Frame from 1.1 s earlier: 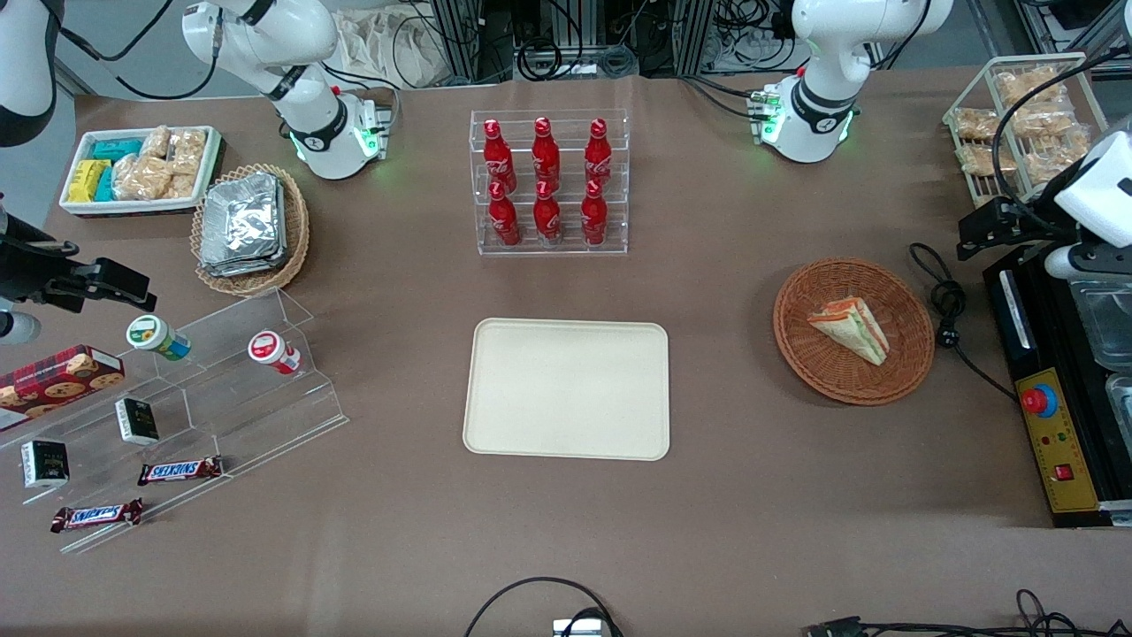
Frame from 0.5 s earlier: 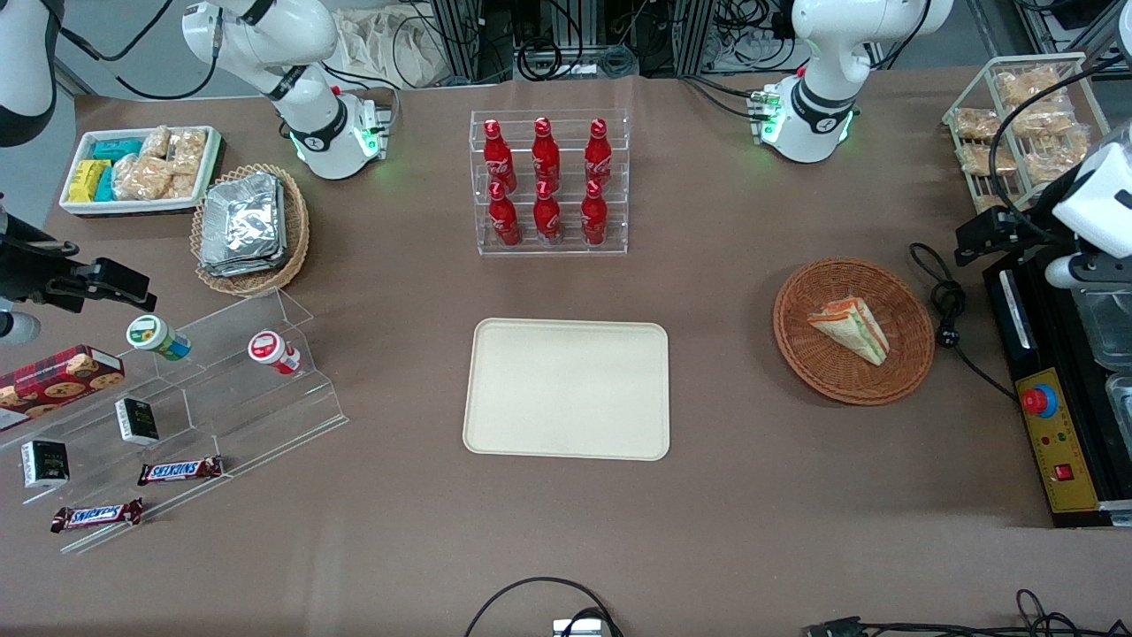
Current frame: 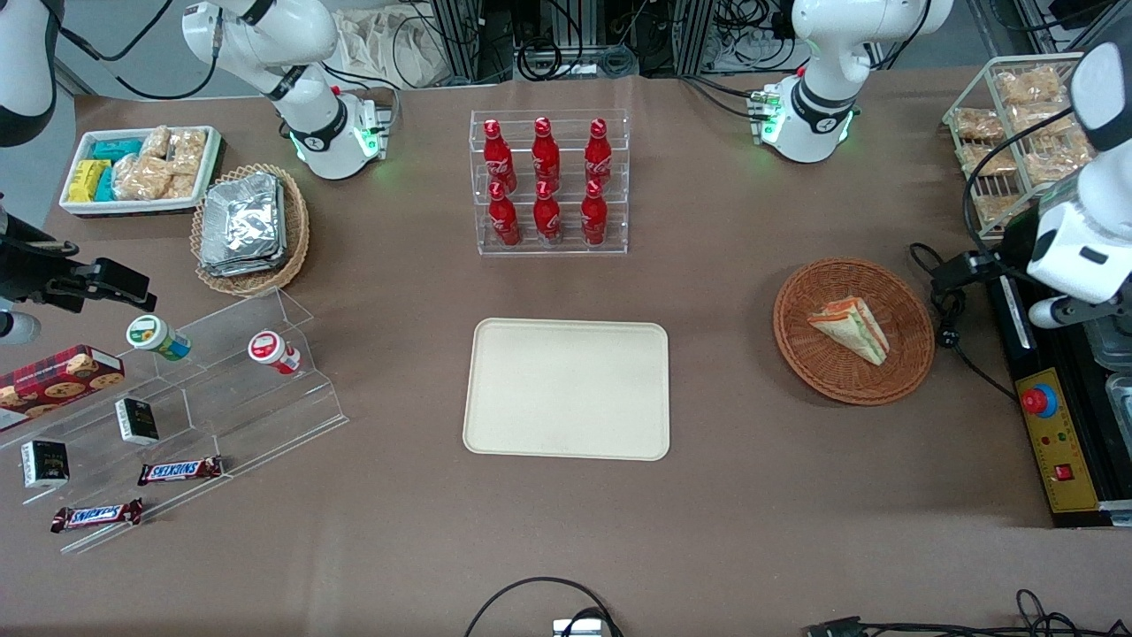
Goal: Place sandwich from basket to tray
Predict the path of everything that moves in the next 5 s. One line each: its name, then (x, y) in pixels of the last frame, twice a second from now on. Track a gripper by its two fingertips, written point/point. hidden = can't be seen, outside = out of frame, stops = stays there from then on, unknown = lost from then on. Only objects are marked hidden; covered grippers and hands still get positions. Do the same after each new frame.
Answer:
wrapped triangular sandwich: (853, 327) (853, 327) (853, 327) (853, 327) (853, 327) (853, 327) (853, 327) (860, 328) (864, 328) (830, 338) (768, 346)
gripper: (937, 288)/(1001, 272) (899, 305)/(945, 276) (877, 312)/(912, 279) (860, 317)/(889, 284) (848, 329)/(875, 297) (840, 332)/(865, 302) (843, 326)/(854, 313) (850, 325)/(857, 320) (857, 314)/(866, 311) (830, 322)/(840, 322) (759, 322)/(769, 324)

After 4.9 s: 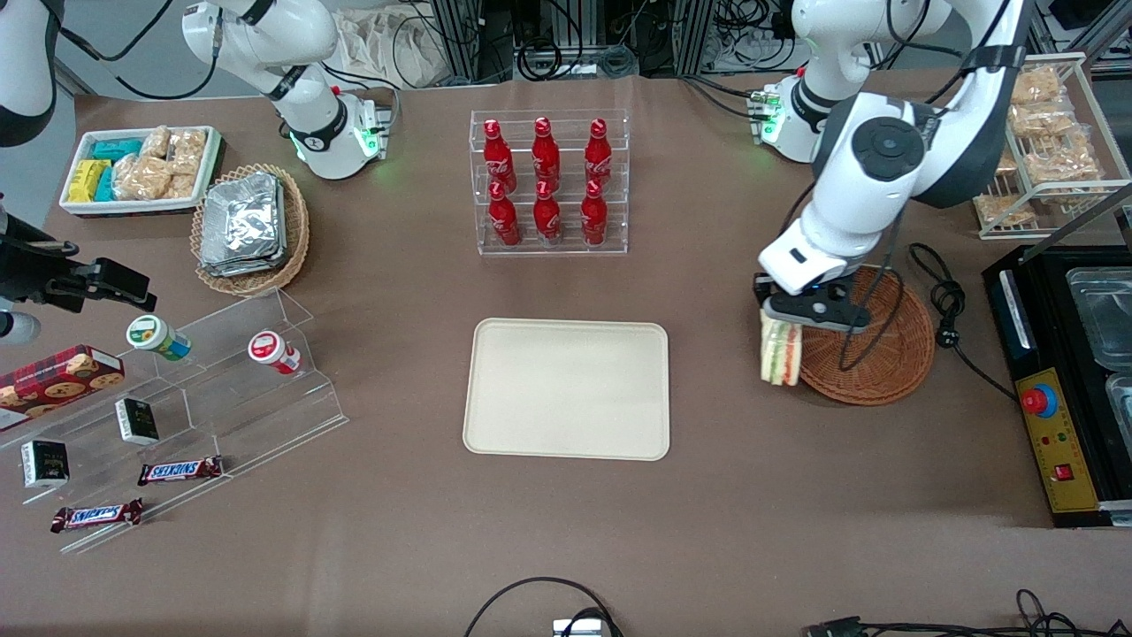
wrapped triangular sandwich: (782, 343) (701, 361) (649, 373) (637, 373) (631, 373) (631, 373) hidden hidden (631, 373) stops
gripper: (775, 320)/(786, 322) (697, 335)/(707, 336) (645, 350)/(654, 351) (628, 356)/(637, 357) (630, 357)/(639, 359) (627, 358)/(646, 361) (611, 372)/(659, 374) (626, 387)/(678, 380) (699, 399)/(756, 380) (779, 407)/(837, 379) (820, 394)/(881, 369)

